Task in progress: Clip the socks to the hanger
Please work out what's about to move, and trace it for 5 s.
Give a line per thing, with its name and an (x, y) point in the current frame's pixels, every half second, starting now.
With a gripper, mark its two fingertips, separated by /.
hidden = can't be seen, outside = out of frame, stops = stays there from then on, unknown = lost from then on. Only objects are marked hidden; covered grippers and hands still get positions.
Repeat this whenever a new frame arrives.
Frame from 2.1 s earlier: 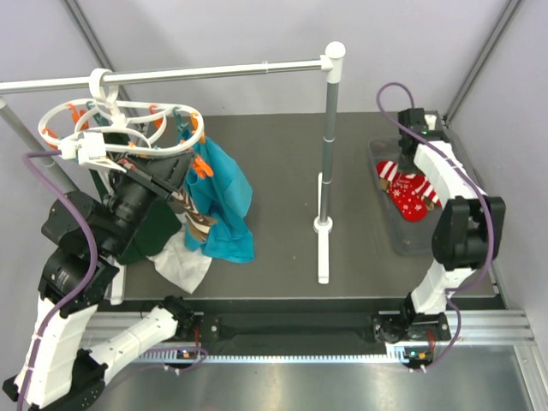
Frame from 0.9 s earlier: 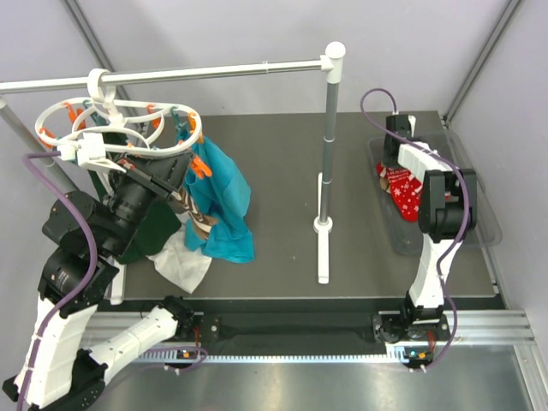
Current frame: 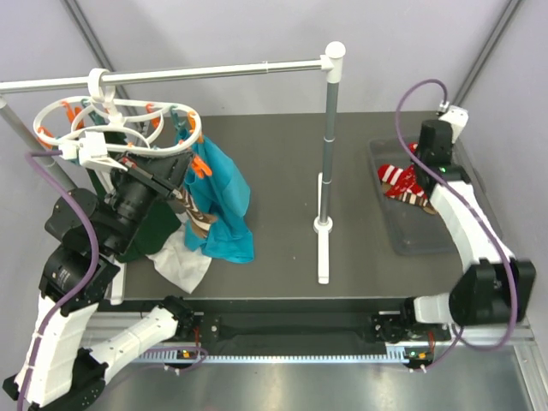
red snowflake sock: (420, 173) (384, 178) (301, 200) (232, 206) (235, 194) (233, 193) (222, 193) (222, 193) (227, 184) (233, 171) (233, 160)
brown striped sock: (190, 209) (189, 209) (189, 210) (189, 210) (190, 209) (190, 210) (190, 208) (193, 195) (197, 192) (201, 191) (202, 197)
robot's left gripper: (187, 152)/(188, 152) (187, 152)/(188, 152) (188, 152)/(189, 152) (189, 152)/(190, 152) (190, 152)/(190, 152) (189, 152)/(190, 152) (189, 152)/(190, 152) (186, 163)/(202, 155) (193, 175)/(205, 172) (193, 189)/(199, 188) (110, 187)/(119, 187)
robot's right gripper: (428, 153)/(428, 153) (404, 137)/(404, 137) (292, 202)/(292, 202) (229, 187)/(229, 187) (231, 179)/(231, 179) (233, 176)/(233, 176) (219, 179)/(219, 179) (219, 177)/(219, 177) (224, 168)/(224, 168) (231, 153)/(231, 153) (230, 142)/(230, 142)

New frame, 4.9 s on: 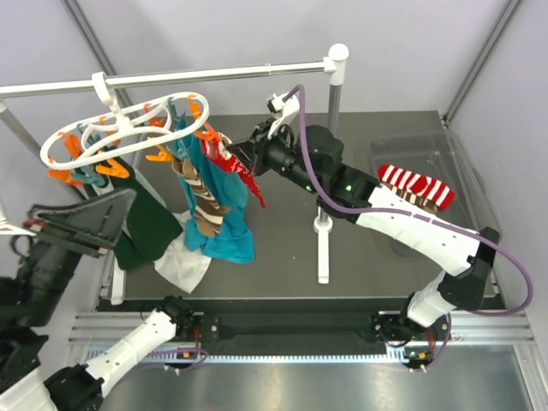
white round clip hanger: (125, 129) (127, 127) (128, 125) (129, 123) (135, 124) (144, 127) stops
red snowflake sock: (232, 163) (239, 150) (240, 150) (241, 151) (227, 158) (230, 168) (233, 166) (233, 177) (232, 173) stops
brown striped sock: (201, 198) (205, 193) (208, 186) (208, 180) (217, 184) (208, 197) (218, 192) (216, 200) (217, 191) (219, 198) (222, 188)
robot's left gripper: (124, 188)/(131, 189) (144, 168)/(172, 161) (150, 147)/(169, 141) (156, 141)/(165, 138) (166, 139)/(166, 139) (172, 143)/(172, 143) (169, 146)/(169, 146) (167, 146)/(167, 146) (168, 146)/(168, 146) (169, 146)/(169, 146) (164, 155)/(178, 148)
robot's right gripper: (229, 144)/(229, 144) (241, 126)/(241, 126) (237, 130)/(237, 130) (241, 132)/(241, 131) (245, 142)/(254, 136) (257, 165)/(264, 147) (201, 175)/(205, 164) (185, 185)/(191, 169) (187, 167)/(194, 153) (184, 164)/(186, 162) (185, 162)/(186, 159)

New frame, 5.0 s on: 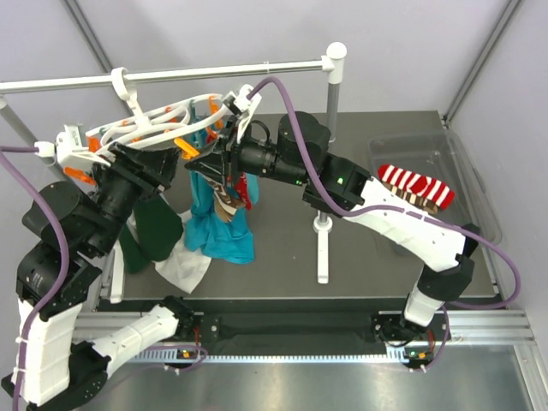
red snowflake sock: (233, 170) (233, 170) (233, 170) (233, 170) (234, 166) (222, 178) stops
red and white striped Santa sock: (416, 185) (416, 185) (416, 185) (416, 185) (416, 185) hidden hidden (416, 185) (415, 184) (413, 178) (406, 143)
brown striped sock: (409, 198) (409, 198) (409, 198) (409, 198) (409, 198) hidden hidden (409, 198) (409, 197) (408, 194) (407, 186)
brown striped sock: (222, 188) (222, 190) (220, 190) (220, 189) (219, 188) (208, 197) (212, 194) (210, 197) (209, 199) (212, 199) (207, 197)
robot's left gripper: (164, 155)/(178, 147) (157, 164)/(169, 154) (160, 156)/(173, 143) (179, 149)/(185, 142) (184, 146)/(185, 145) (177, 148)/(179, 147) (175, 149)/(177, 148) (173, 149)/(175, 148) (172, 149)/(174, 147) stops
robot's right gripper: (185, 162)/(187, 159) (186, 161)/(188, 158) (185, 161)/(187, 158) (183, 163)/(185, 160) (201, 187)/(215, 166) (344, 172)/(361, 167) (412, 166)/(425, 171) (386, 157)/(393, 159) (379, 167)/(382, 167) (387, 155)/(387, 155) (430, 124)/(430, 124)

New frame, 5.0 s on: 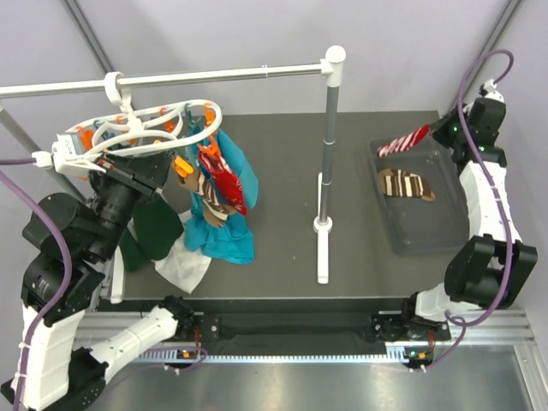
red and white striped Santa sock: (406, 140) (408, 183) (408, 194) (409, 195) (409, 195) (409, 196) (411, 193) (413, 189) (415, 184) (408, 185) (338, 221)
robot's right gripper: (430, 127)/(430, 127) (430, 189)/(439, 195) (385, 160)/(394, 163) (379, 165)/(386, 167) (383, 171)/(393, 173) (387, 166)/(400, 169) (392, 166)/(404, 170) (394, 170)/(399, 172) (411, 157)/(412, 157) (417, 160)/(417, 160) (336, 198)/(336, 198)

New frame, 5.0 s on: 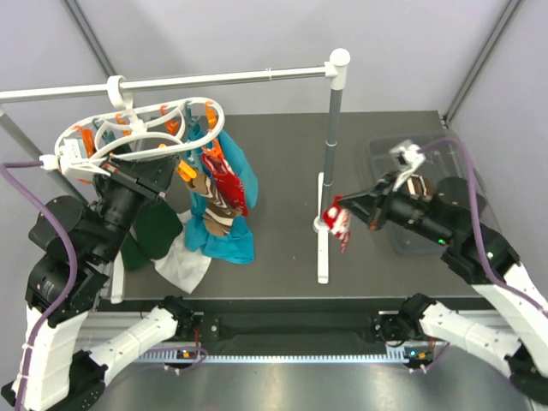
white round clip hanger: (140, 131) (140, 131) (146, 132) (153, 133) (154, 135) (154, 135) (155, 134) (154, 132) (155, 129) stops
red snowflake sock: (225, 180) (224, 180) (230, 181) (236, 182) (236, 184) (235, 184) (237, 183) (239, 181) (243, 168) (245, 159) (245, 161)
red and white striped Santa sock: (337, 221) (255, 209) (233, 211) (216, 215) (218, 207) (215, 206) (214, 201) (211, 198) (220, 191) (227, 183) (227, 184)
brown striped sock: (213, 203) (212, 203) (216, 203) (220, 203) (224, 201) (219, 208) (223, 198) (227, 192) (234, 185) (236, 179) (235, 180)
robot's left gripper: (174, 156)/(176, 155) (175, 156)/(177, 155) (178, 156)/(180, 155) (186, 159)/(187, 158) (183, 160)/(184, 160) (184, 160)/(186, 159) (184, 160)/(187, 159) (174, 170)/(187, 167) (101, 176)/(116, 178) (154, 169)/(174, 162) (130, 180)/(146, 169)
robot's right gripper: (336, 199)/(336, 199) (246, 186)/(246, 186) (212, 202)/(212, 202) (201, 189)/(201, 189) (211, 172)/(211, 172) (206, 172)/(206, 172) (203, 166)/(203, 166) (199, 166)/(199, 166) (215, 160)/(215, 160) (225, 149)/(225, 149) (223, 150)/(223, 150)

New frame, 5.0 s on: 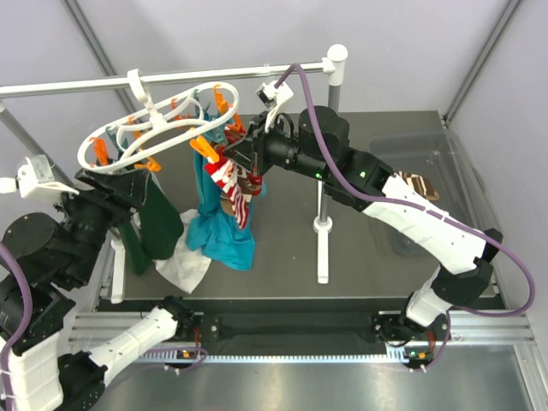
red snowflake sock: (245, 161) (245, 162) (244, 162) (244, 165) (241, 173) stops
red and white striped Santa sock: (227, 184) (225, 185) (225, 186) (223, 188) (205, 195) (199, 198) (201, 199) stops
brown striped sock: (408, 186) (408, 186) (408, 186) (408, 186) hidden hidden hidden (404, 185) (408, 181) (414, 176) (437, 182)
brown striped sock: (235, 180) (235, 180) (235, 180) (235, 181) (228, 186) stops
robot's left gripper: (129, 180)/(146, 169) (137, 170)/(154, 159) (139, 165)/(154, 155) (143, 158)/(148, 154) (142, 160)/(147, 157) (140, 162)/(145, 160) (144, 165)/(149, 163) stops
robot's right gripper: (223, 150)/(223, 150) (222, 151)/(222, 151) (222, 151)/(222, 151) (223, 154)/(225, 152) (271, 192)/(289, 175) (384, 176)/(402, 178) (388, 189)/(400, 193) (387, 194)/(393, 196) (407, 187)/(407, 187) (437, 159)/(437, 159) (455, 155)/(455, 155)

